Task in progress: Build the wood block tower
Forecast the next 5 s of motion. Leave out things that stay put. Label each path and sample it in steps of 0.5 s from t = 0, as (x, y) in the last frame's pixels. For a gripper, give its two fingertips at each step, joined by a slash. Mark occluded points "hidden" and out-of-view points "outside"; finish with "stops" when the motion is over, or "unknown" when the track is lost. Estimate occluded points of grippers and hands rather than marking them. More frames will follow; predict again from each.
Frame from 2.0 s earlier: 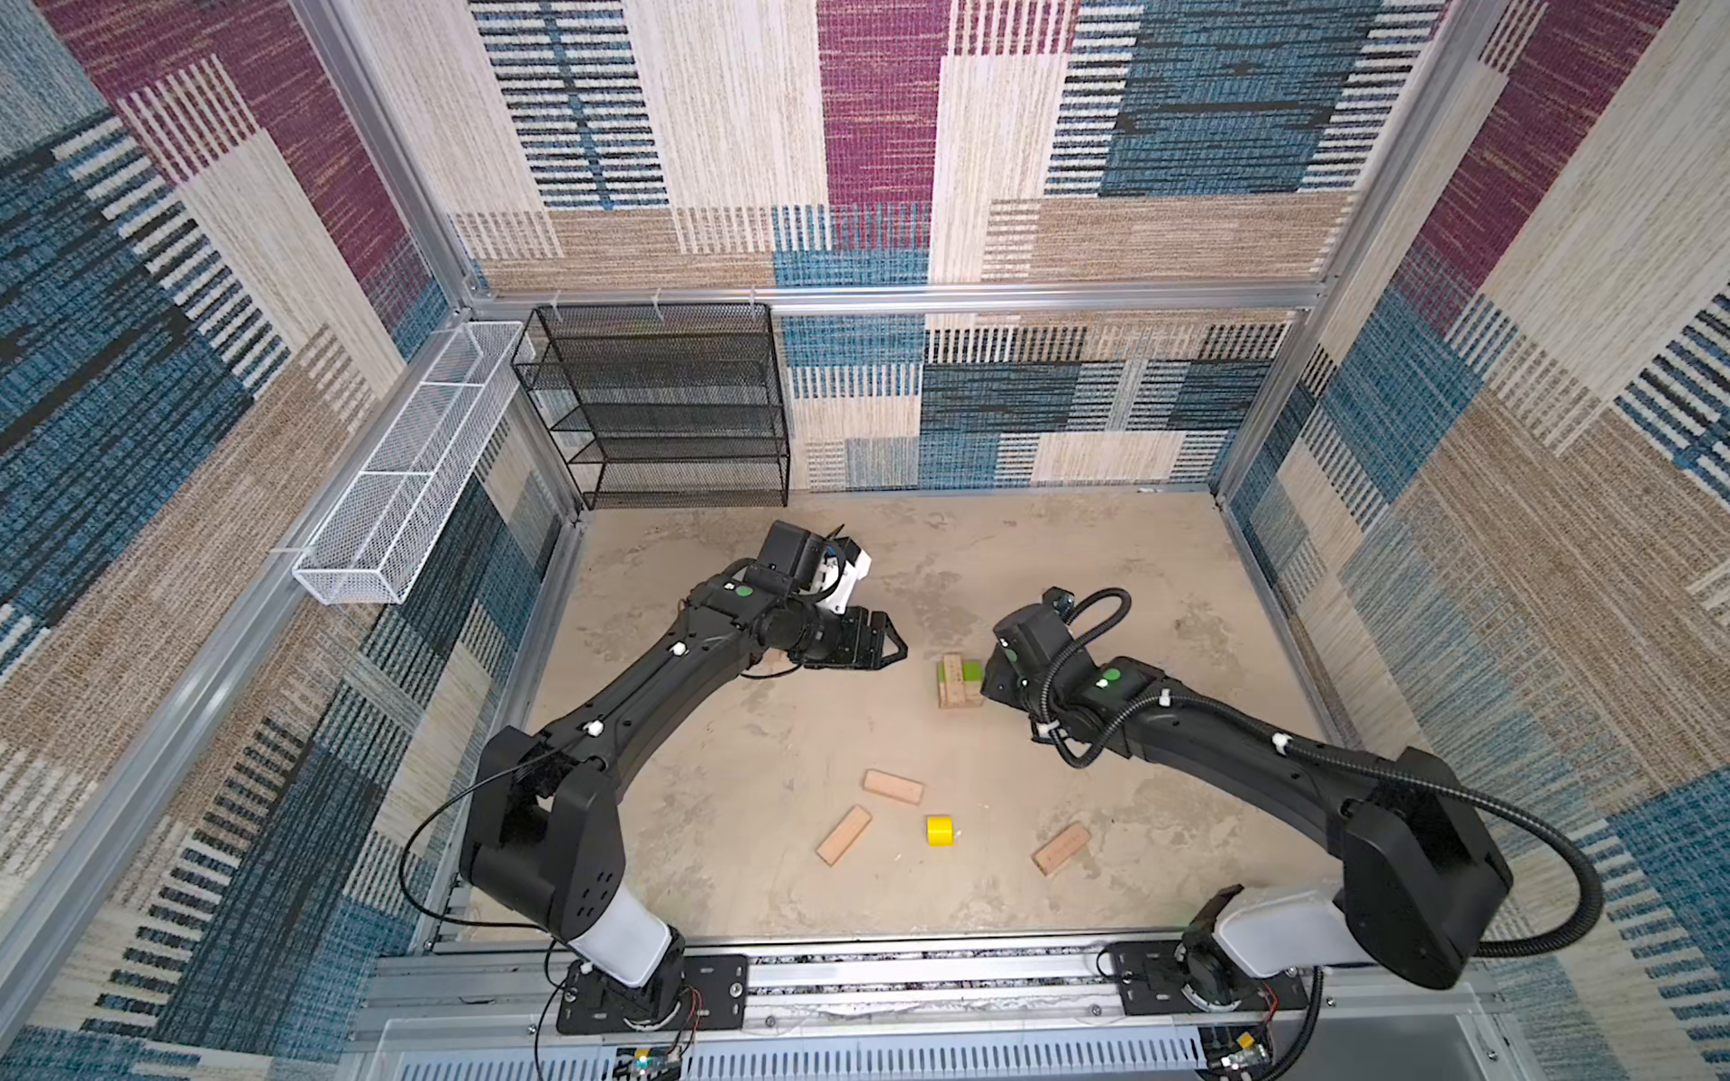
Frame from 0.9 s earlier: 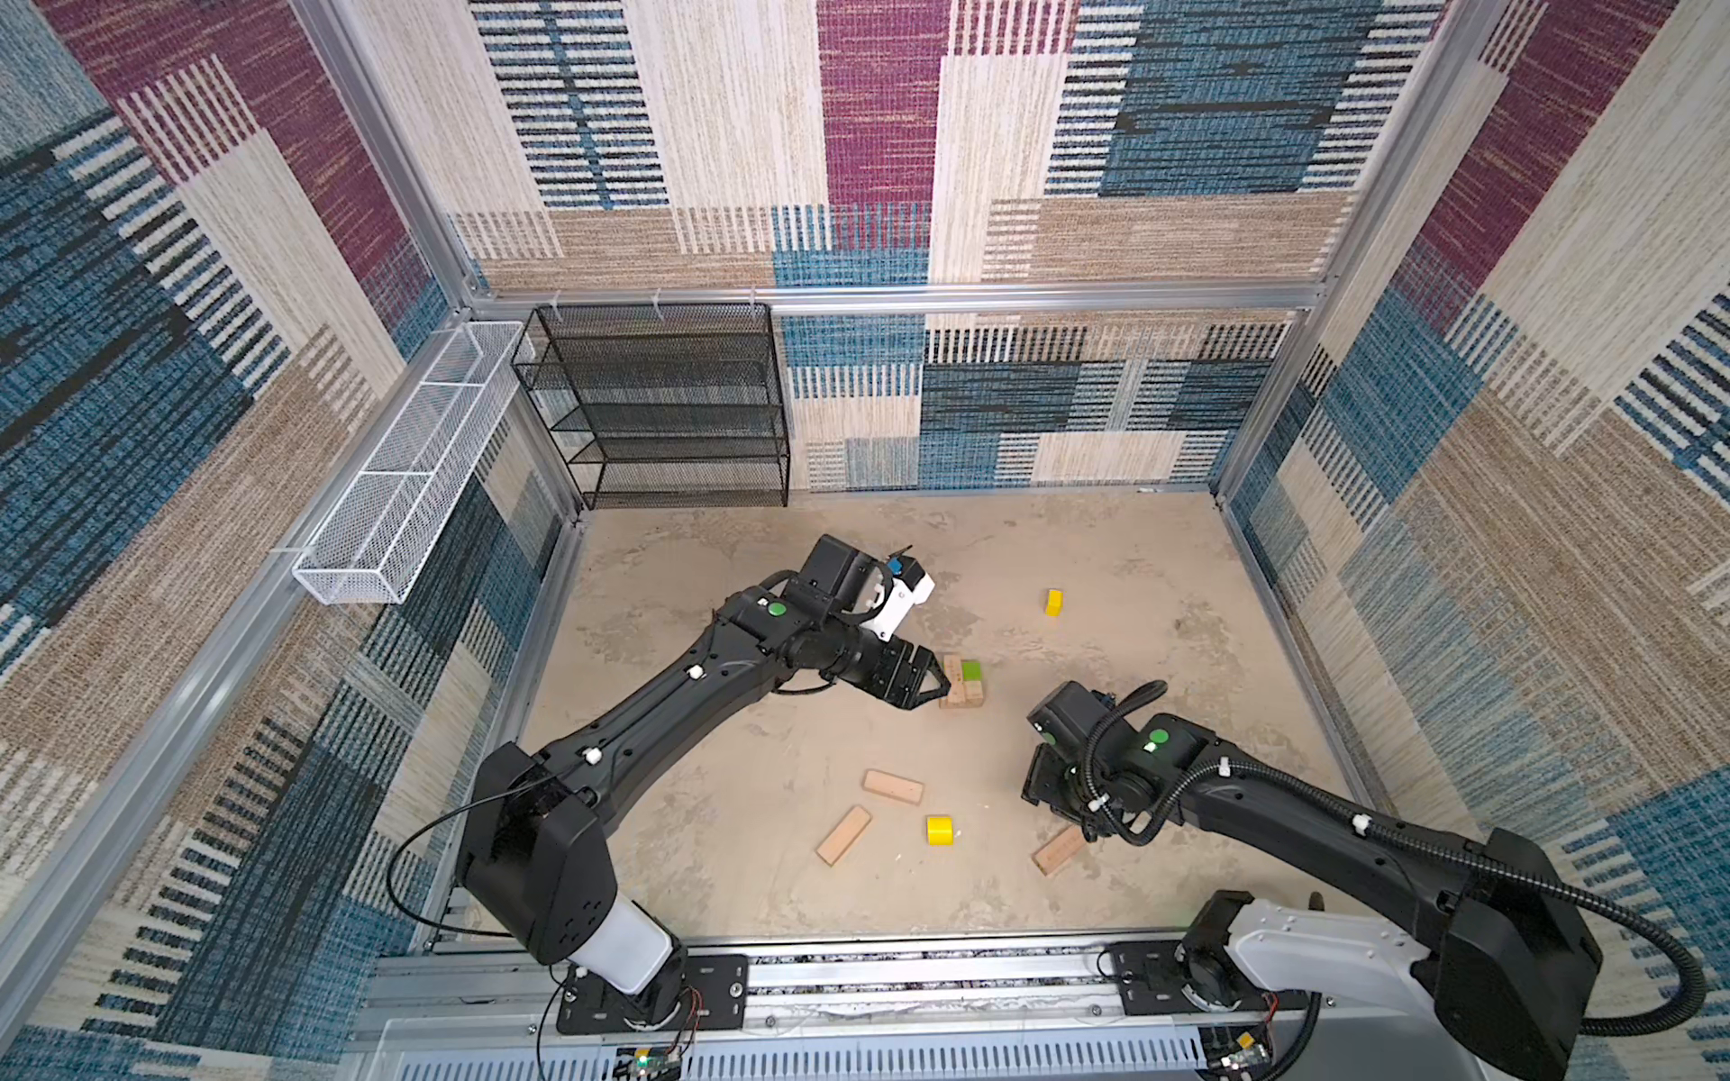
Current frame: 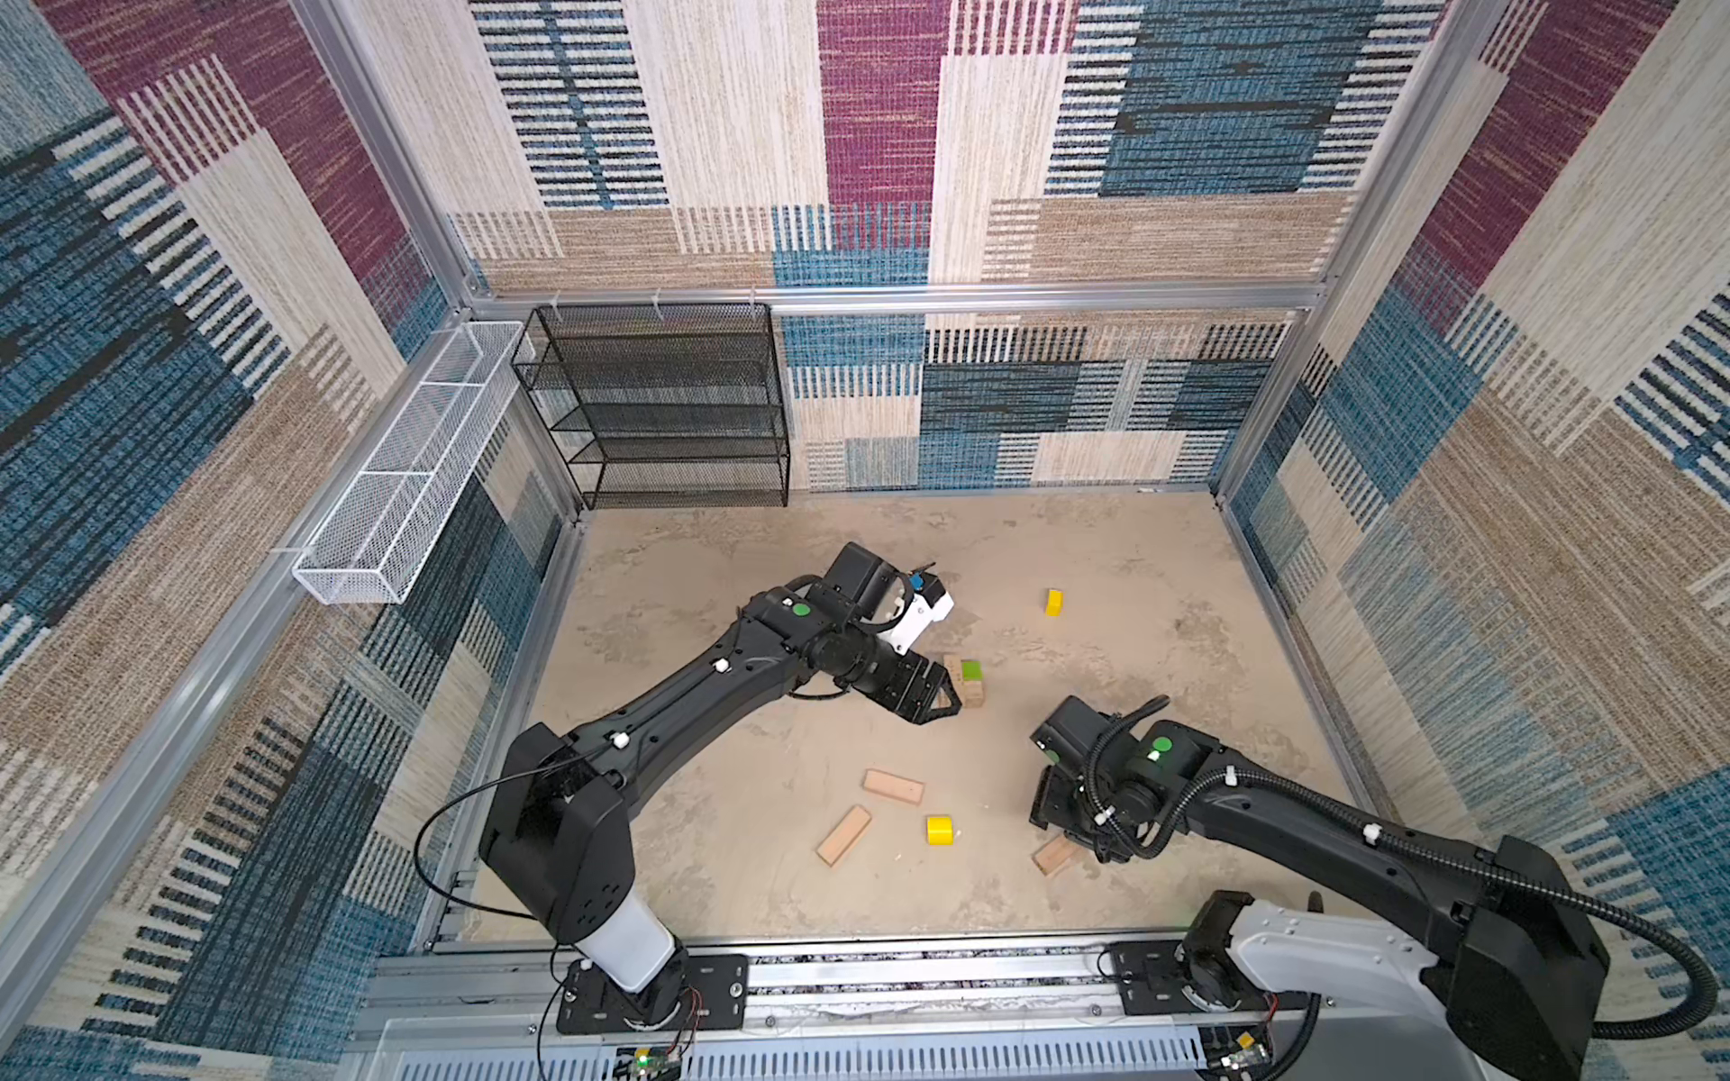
robot's right gripper: (1035, 817)/(1085, 839) (1031, 835)/(1084, 859) (1026, 843)/(1071, 862) (1025, 834)/(1049, 841) (1007, 794)/(1027, 797) (981, 778)/(1027, 784) (1003, 803)/(1038, 809) stops

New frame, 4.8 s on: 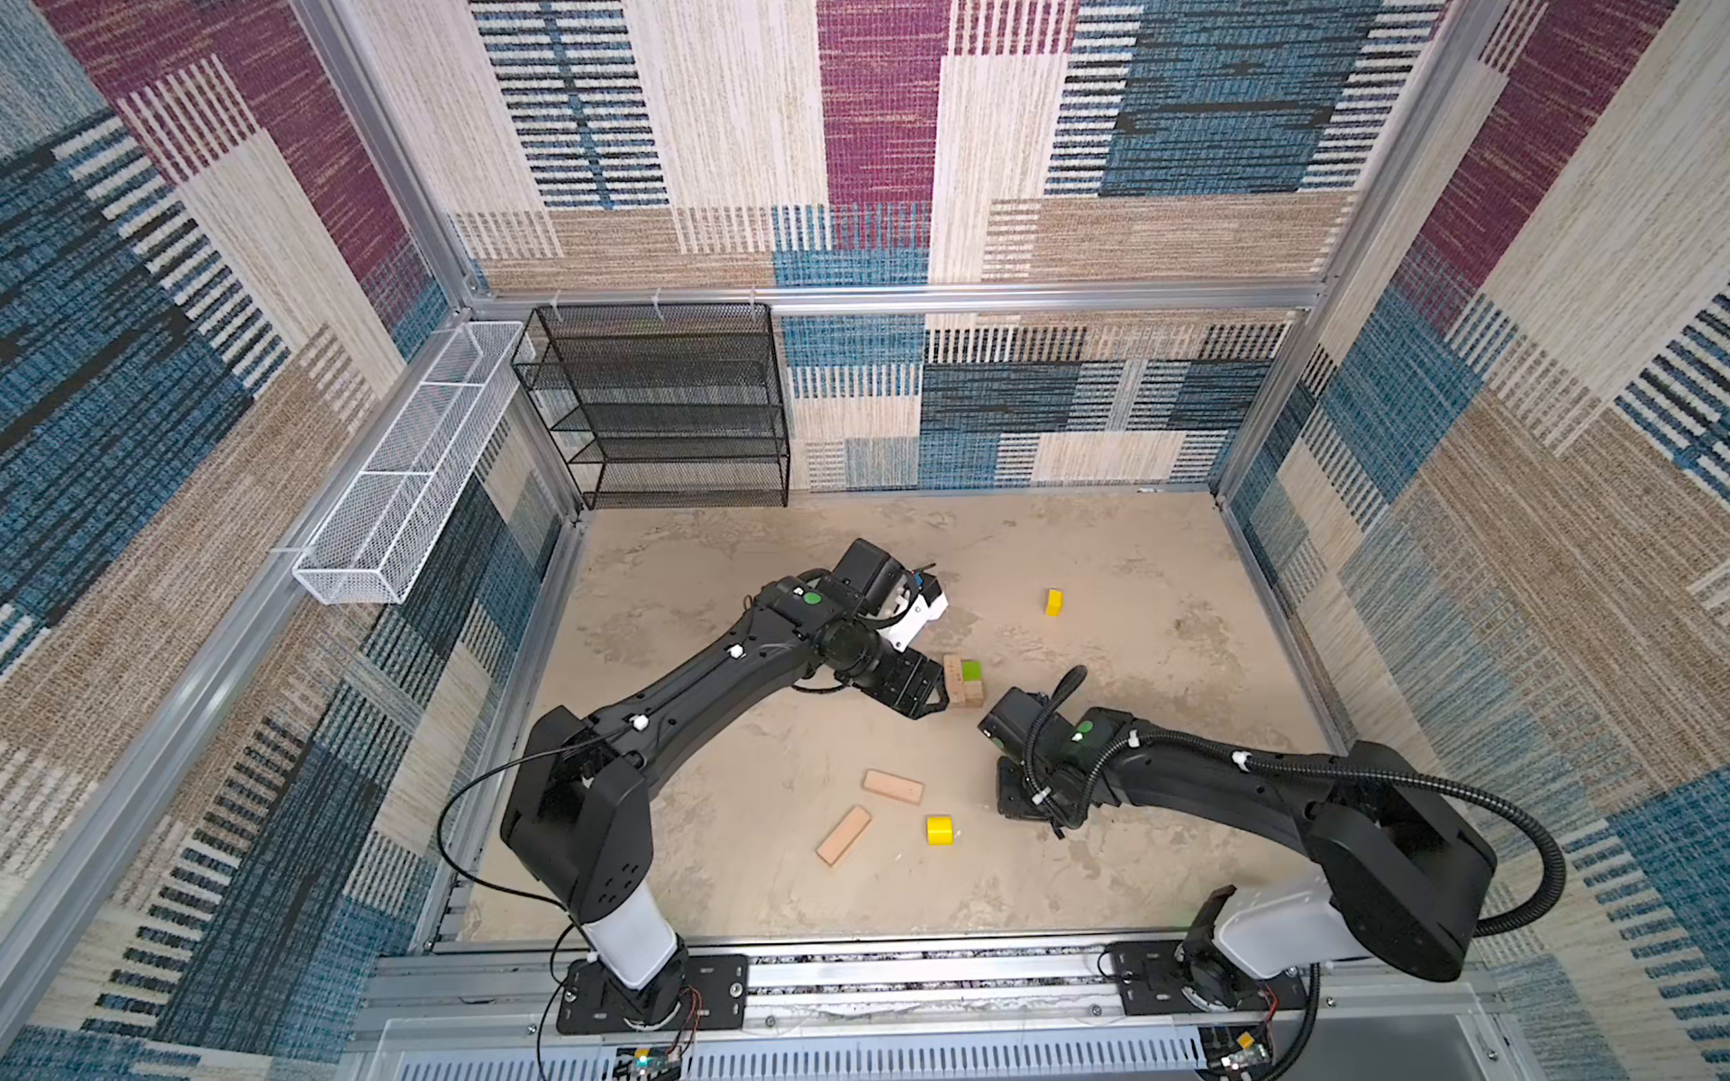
robot's right gripper: (1009, 802)/(1032, 804) (1007, 802)/(1026, 804) (1009, 795)/(1028, 797) (1009, 766)/(1028, 767) (998, 745)/(1016, 744) (997, 723)/(1014, 721) (982, 715)/(998, 714) (977, 710)/(994, 709) stops

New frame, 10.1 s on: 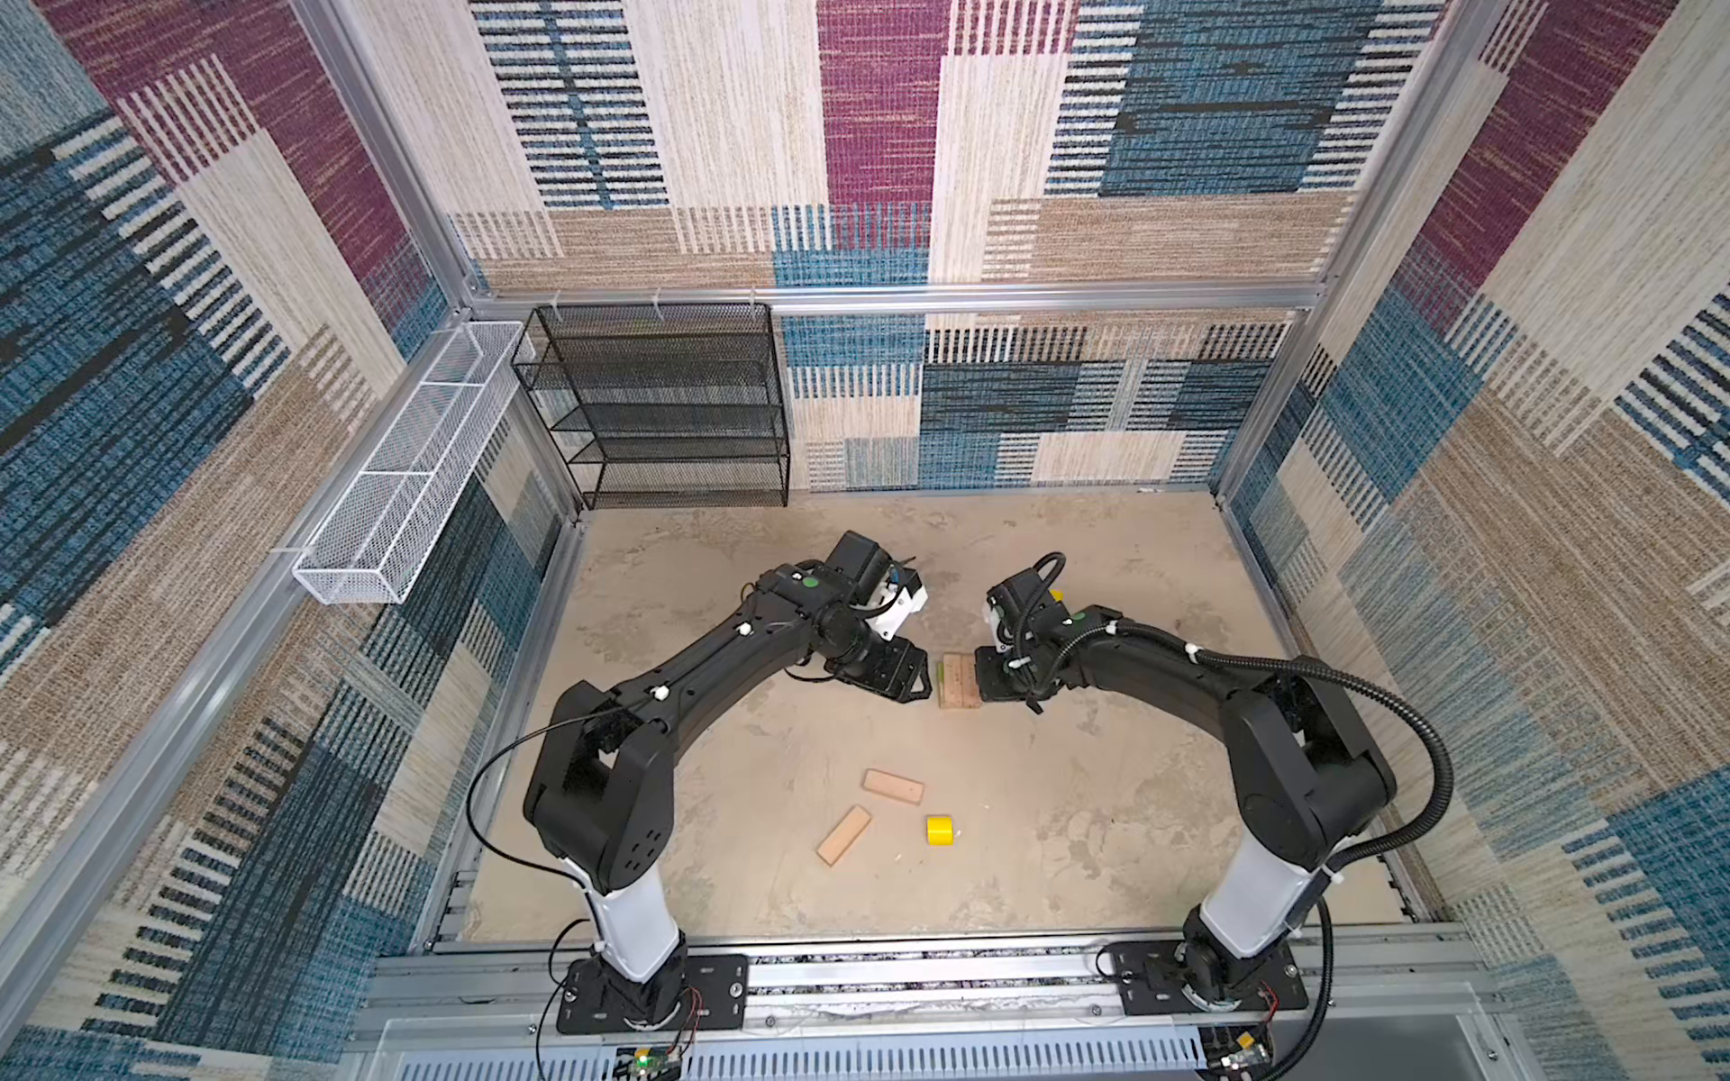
robot's left gripper: (888, 680)/(928, 693) (888, 680)/(928, 693) (891, 681)/(930, 693) (890, 681)/(929, 693) (889, 680)/(928, 691) (888, 679)/(927, 691) (897, 682)/(918, 686) (916, 683)/(923, 683) (926, 687)/(931, 687) (935, 692)/(940, 691) (940, 693)/(946, 692)
robot's right gripper: (981, 687)/(990, 687) (991, 681)/(999, 681) (989, 719)/(992, 720) (975, 719)/(978, 719) (975, 712)/(979, 713) (975, 710)/(979, 711) (992, 685)/(995, 686) stops

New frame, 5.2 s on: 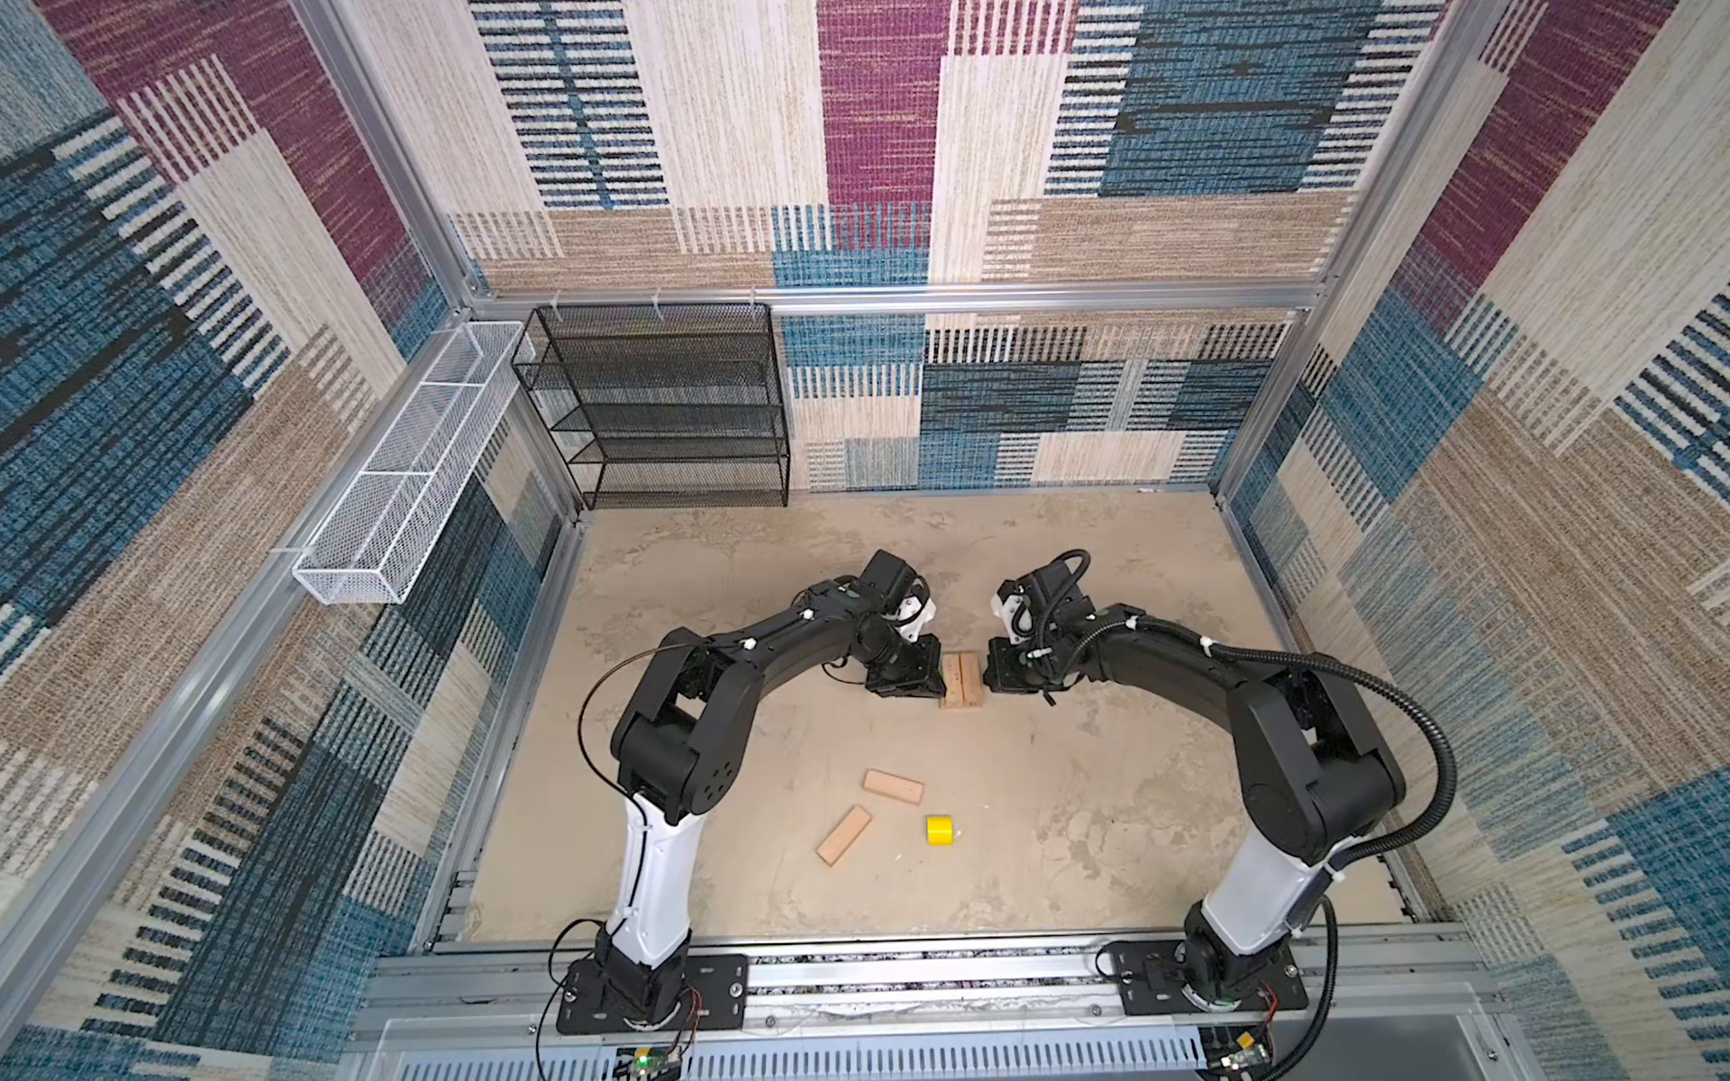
robot's left gripper: (941, 694)/(946, 693) (942, 692)/(947, 691) (938, 691)/(943, 690) (939, 690)/(944, 689) (939, 690)/(945, 690) (939, 690)/(945, 689) (936, 685)/(941, 685) (907, 651)/(916, 650) (828, 604)/(843, 604) (757, 606)/(778, 608) (754, 654)/(811, 664)
robot's right gripper: (984, 679)/(987, 679) (984, 677)/(987, 678) (982, 674)/(985, 674) (983, 676)/(986, 676) (982, 678)/(985, 678) (981, 679)/(984, 679) (985, 678)/(989, 678) (1002, 665)/(1009, 665) (1019, 625)/(1046, 626) (1008, 614)/(1074, 613) (986, 610)/(1048, 602)

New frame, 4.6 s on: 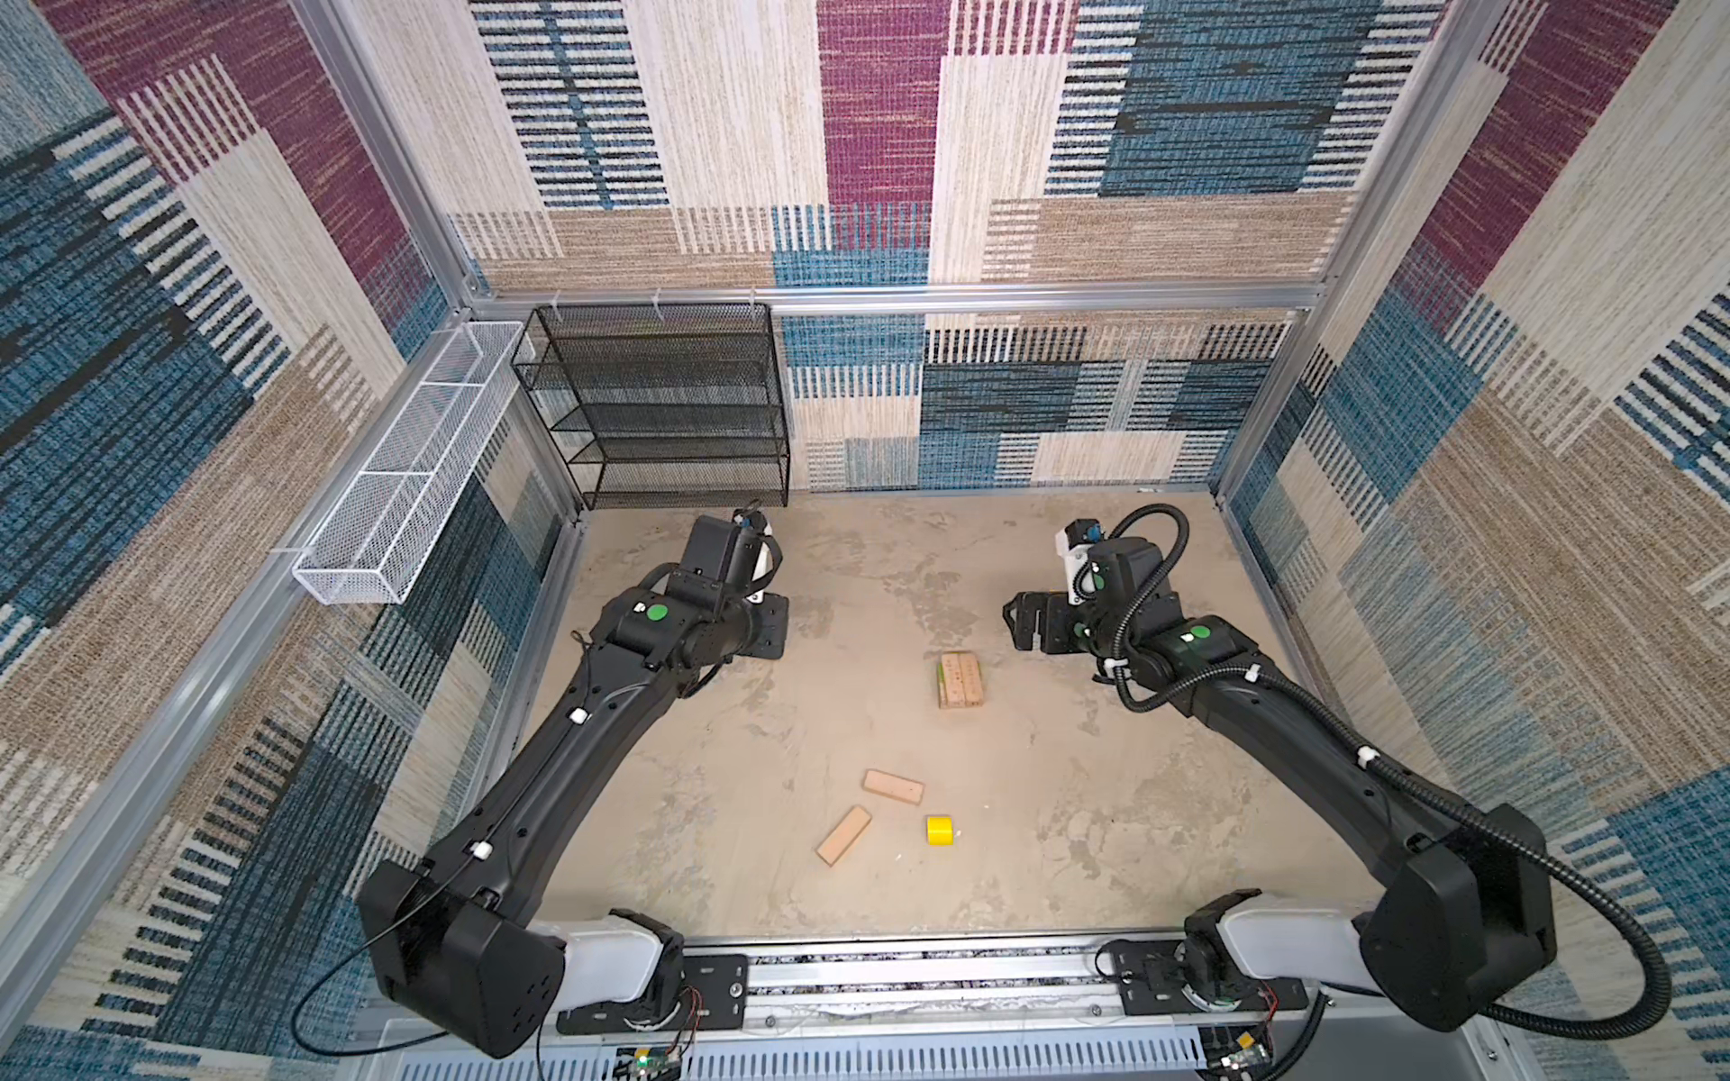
robot's left gripper: (753, 617)/(776, 619) (746, 655)/(816, 667) (744, 662)/(815, 675) (722, 678)/(796, 691) (719, 679)/(793, 693) (721, 682)/(794, 702) (720, 683)/(794, 704) (695, 702)/(773, 716) (708, 729)/(783, 739) stops
robot's right gripper: (1005, 611)/(1070, 609) (983, 614)/(1044, 606) (918, 662)/(969, 633) (904, 723)/(969, 714) (863, 755)/(928, 767) (864, 783)/(931, 796) (854, 786)/(924, 796) (859, 779)/(931, 789) stops

